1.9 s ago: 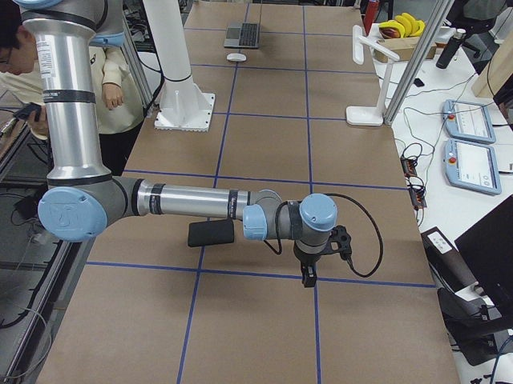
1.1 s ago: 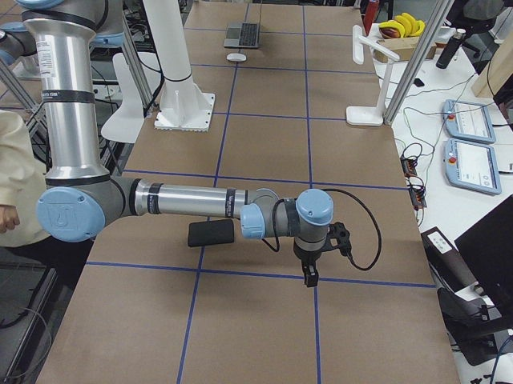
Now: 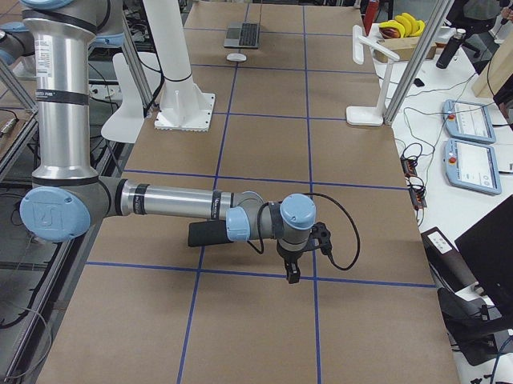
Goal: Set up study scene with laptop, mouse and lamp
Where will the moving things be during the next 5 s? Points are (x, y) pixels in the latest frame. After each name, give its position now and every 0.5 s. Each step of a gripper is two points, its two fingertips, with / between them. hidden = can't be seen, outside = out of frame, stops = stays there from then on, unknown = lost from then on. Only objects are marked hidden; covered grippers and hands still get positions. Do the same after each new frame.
robot's left gripper: outside outside outside outside outside outside (254, 1)/(267, 2) (254, 3)/(266, 4) (254, 4)/(266, 5) (258, 7)/(261, 7) (260, 7)/(261, 7)
robot's right gripper: (284, 251)/(290, 278) (279, 249)/(285, 276) (275, 248)/(282, 274) (273, 247)/(279, 273) (271, 247)/(276, 274) stops

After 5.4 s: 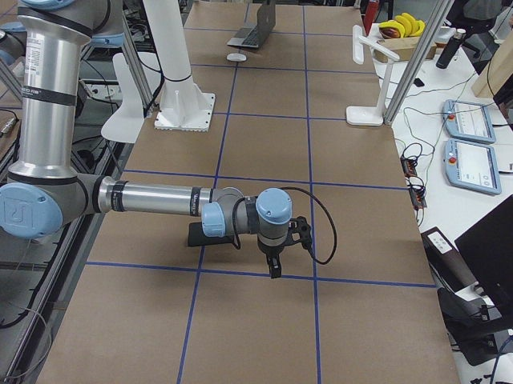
grey laptop: (255, 29) (269, 33) (282, 37) (291, 45) (290, 62) (289, 80) (291, 94) (302, 100) (310, 105) (313, 108) (317, 111)
robot's left gripper: (267, 6)/(267, 6) (281, 1)/(282, 1) outside (304, 5)/(305, 5) (308, 18)/(309, 18) (306, 33)/(307, 33) (308, 58)/(309, 58) (319, 66)/(320, 66) (328, 74)/(329, 73) (330, 80)/(332, 80) (329, 82)/(331, 82)
robot's right gripper: (268, 247)/(273, 273) (265, 248)/(270, 275) (262, 250)/(267, 277) (258, 253)/(262, 280) (259, 256)/(262, 283) stops

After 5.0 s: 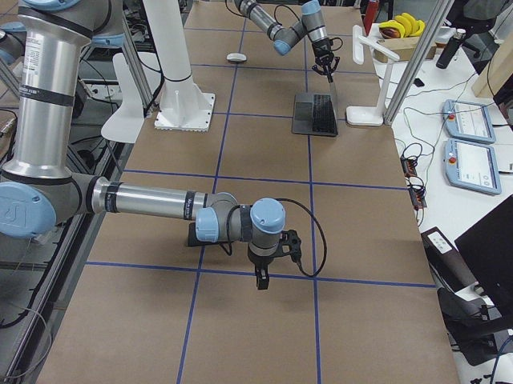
black mouse pad: (211, 233) (211, 233) (211, 233) (211, 233) (211, 233) (211, 233) (211, 233) (210, 232) (209, 231) (212, 227) (223, 222)
robot's left gripper: (329, 82)/(331, 82) (329, 81)/(333, 80) (317, 74)/(334, 67) (301, 62)/(316, 57) (293, 51)/(305, 48) (291, 43)/(302, 40) (288, 39)/(297, 36) (286, 38)/(296, 34) (285, 37)/(294, 33) (283, 37)/(293, 33) (285, 31)/(292, 28)
robot's right gripper: (256, 258)/(260, 285) (256, 258)/(260, 285) (257, 258)/(261, 284) (260, 245)/(263, 272) (249, 233)/(250, 259) (232, 228)/(233, 252) (223, 224)/(223, 247) (220, 223)/(220, 246) (220, 224)/(219, 243) (221, 230)/(221, 231) (231, 222)/(231, 222)

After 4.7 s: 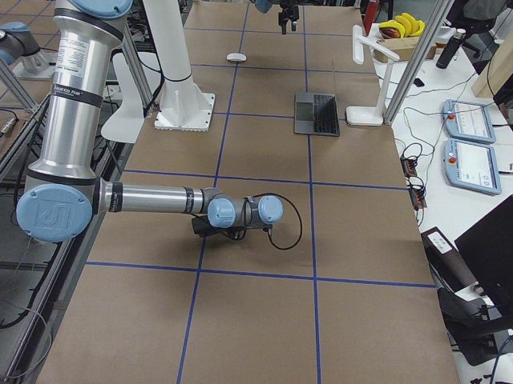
black mouse pad: (214, 225) (232, 221) (255, 218) (278, 213) (288, 192) (297, 170) (304, 156) (306, 156) stops
robot's left gripper: (283, 36)/(292, 33) (286, 28)/(292, 26) (287, 24)/(290, 24) (290, 19)/(292, 21) (290, 14)/(290, 18) stops
robot's right gripper: (223, 226)/(223, 227) (238, 220)/(238, 221) (260, 214)/(260, 214) (293, 205)/(293, 205) (315, 179)/(315, 179) (312, 159)/(312, 159) (308, 140)/(308, 140) (314, 125)/(314, 125) (319, 122)/(319, 123) (319, 116)/(319, 129) (315, 124)/(315, 140)

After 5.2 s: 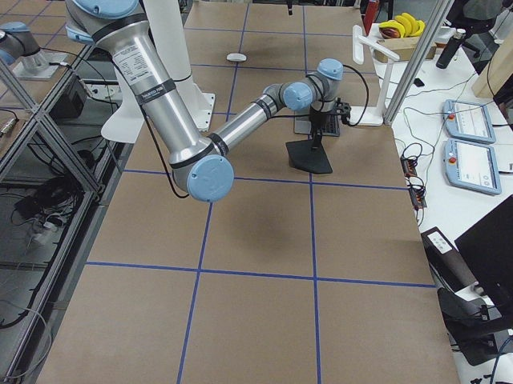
robot's left gripper: (288, 12)/(288, 16) (281, 21)/(283, 24) (268, 32)/(270, 37) (256, 45)/(257, 51) (246, 53)/(247, 59) (241, 51)/(241, 57) (238, 52)/(237, 59) (237, 54)/(236, 61) (237, 56)/(236, 61) (237, 56)/(236, 61) (238, 60)/(238, 64)
robot's right gripper: (312, 138)/(313, 154) (306, 173)/(311, 190) (298, 199)/(305, 219) (295, 204)/(303, 224) (295, 204)/(302, 224) stops

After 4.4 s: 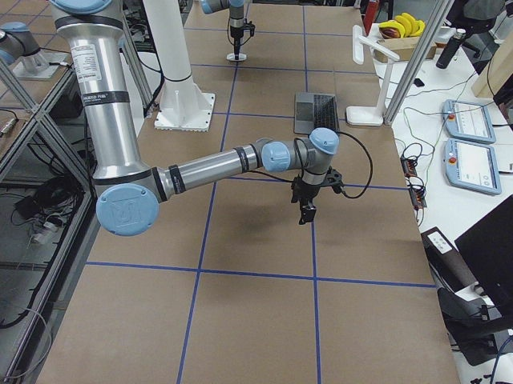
white computer mouse: (236, 57) (242, 63) (248, 70) (255, 81) (265, 94) (274, 107) (283, 120) (291, 132) (292, 138) (294, 143) (295, 147)
robot's left gripper: (237, 56)/(236, 61) (238, 59)/(237, 63) (245, 68)/(245, 71) (252, 76)/(252, 79) (259, 89)/(260, 92) (272, 105)/(275, 109) (283, 121)/(287, 125) (290, 128)/(293, 133) (292, 131)/(295, 136) (293, 130)/(297, 135) (294, 127)/(299, 133)
robot's right gripper: (294, 204)/(301, 224) (293, 206)/(300, 226) (291, 218)/(299, 239) (293, 235)/(302, 259) (288, 238)/(298, 262) (288, 244)/(297, 268) (292, 249)/(301, 272) (292, 248)/(302, 272) (293, 247)/(302, 271) stops

